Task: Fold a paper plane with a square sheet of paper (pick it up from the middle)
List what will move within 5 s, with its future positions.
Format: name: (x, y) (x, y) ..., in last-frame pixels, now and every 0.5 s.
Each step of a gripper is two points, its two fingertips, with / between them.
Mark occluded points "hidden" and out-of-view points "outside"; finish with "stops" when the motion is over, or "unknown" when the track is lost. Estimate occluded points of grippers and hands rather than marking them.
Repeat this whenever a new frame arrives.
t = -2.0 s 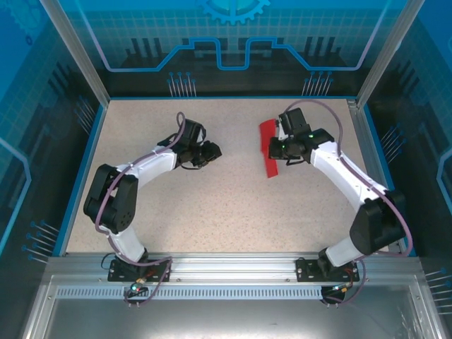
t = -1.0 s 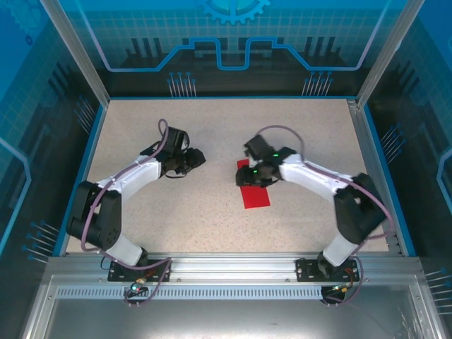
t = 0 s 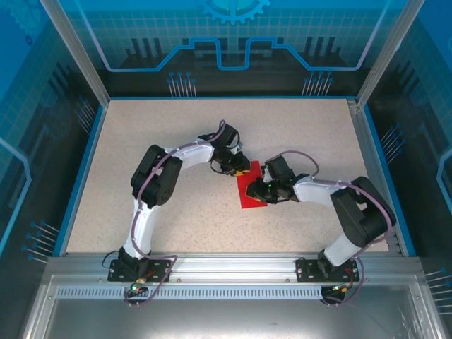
robot's right gripper: (248, 194)/(252, 195) (259, 186)/(266, 189) (258, 190)/(264, 192) (251, 182)/(257, 184) (259, 197)/(267, 200) (255, 199)/(264, 201) (257, 199)/(266, 201) (250, 189)/(260, 193) (249, 184)/(259, 189) (248, 187)/(258, 194) (249, 182)/(259, 190)

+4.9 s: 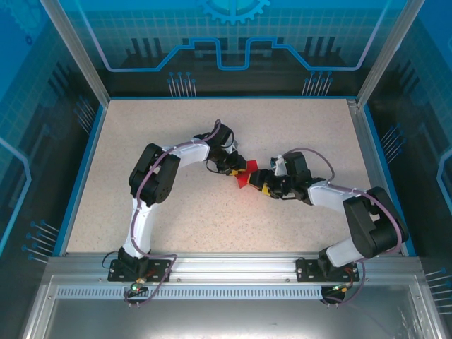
red folded paper: (247, 176) (249, 180) (247, 182) (245, 185) (244, 188) (244, 189) (244, 189) (244, 189) stops
robot's left gripper: (240, 173)/(245, 171) (240, 173)/(245, 171) (239, 174)/(244, 172) (234, 179)/(240, 177) (239, 184)/(244, 182) (238, 184)/(241, 183) (238, 182)/(243, 182) (244, 199)/(255, 205) (248, 204)/(259, 215) (251, 202)/(253, 204) (248, 196)/(248, 196)
robot's right gripper: (248, 181)/(258, 188) (250, 183)/(260, 190) (252, 184)/(256, 186) (253, 189)/(254, 190) (249, 192)/(251, 194) (247, 184)/(253, 188) (250, 183)/(250, 184) (251, 185)/(251, 185) (252, 186)/(252, 187) (251, 184)/(252, 184) (252, 182)/(257, 185)

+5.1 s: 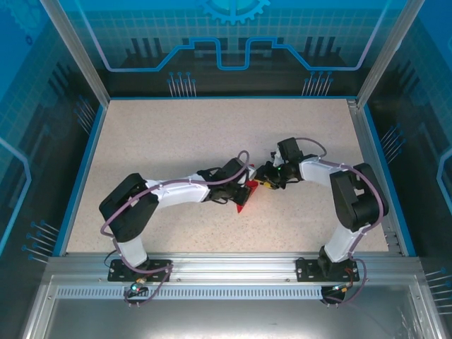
robot's left gripper: (247, 195)/(247, 195) (246, 195)/(246, 195) (243, 195)/(243, 195) (238, 193)/(238, 193) stops
robot's right gripper: (255, 179)/(261, 183) (250, 169)/(252, 171) (249, 174)/(250, 175) (249, 175)/(250, 175) (249, 175)/(250, 175) (249, 175)/(250, 175) (249, 175)/(250, 175) (249, 175)/(250, 175) (254, 169)/(257, 171) (249, 199)/(249, 199) (234, 202)/(234, 202)

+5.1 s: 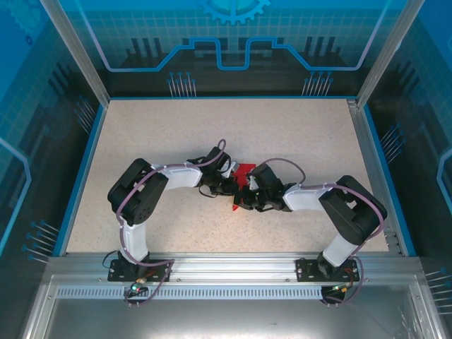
robot's right gripper: (234, 202)/(234, 202) (235, 205)/(235, 205) (234, 202)/(234, 202) (236, 206)/(236, 206) (241, 192)/(241, 192) (244, 196)/(244, 196) (248, 185)/(248, 185) (252, 187)/(252, 187) (257, 183)/(257, 183) (255, 179)/(255, 179) (255, 177)/(255, 177)

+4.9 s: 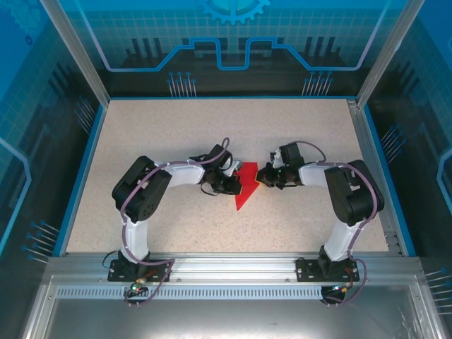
robot's left gripper: (239, 193)/(239, 193) (239, 193)/(239, 193) (232, 189)/(239, 189) (238, 189)/(241, 189) (241, 200)/(242, 200) (237, 207)/(239, 206) (230, 215)/(232, 215) (232, 200)/(235, 199) stops
robot's right gripper: (256, 179)/(256, 179) (249, 184)/(249, 184) (248, 186)/(248, 186) (248, 186)/(248, 186) (248, 186)/(248, 186) (248, 187)/(248, 187) (248, 187)/(248, 187) (247, 187)/(247, 187) (247, 186)/(247, 186) (245, 191)/(245, 191) (260, 179)/(260, 179)

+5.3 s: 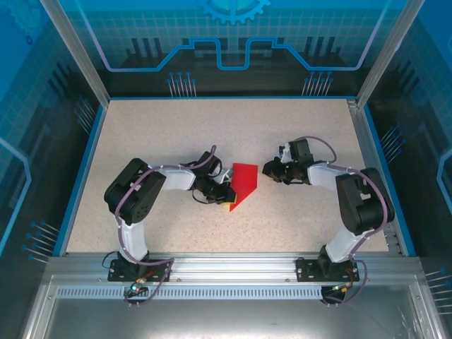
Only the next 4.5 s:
robot's left gripper: (234, 203)/(235, 203) (232, 193)/(237, 192) (235, 187)/(240, 185) (236, 185)/(241, 183) (234, 193)/(236, 192) (234, 193)/(237, 192) (234, 192)/(236, 192) (234, 192)/(235, 191) (233, 191)/(236, 190) (232, 185)/(236, 183)
robot's right gripper: (262, 172)/(264, 173) (261, 176)/(267, 180) (257, 182)/(263, 186) (252, 184)/(259, 189) stops

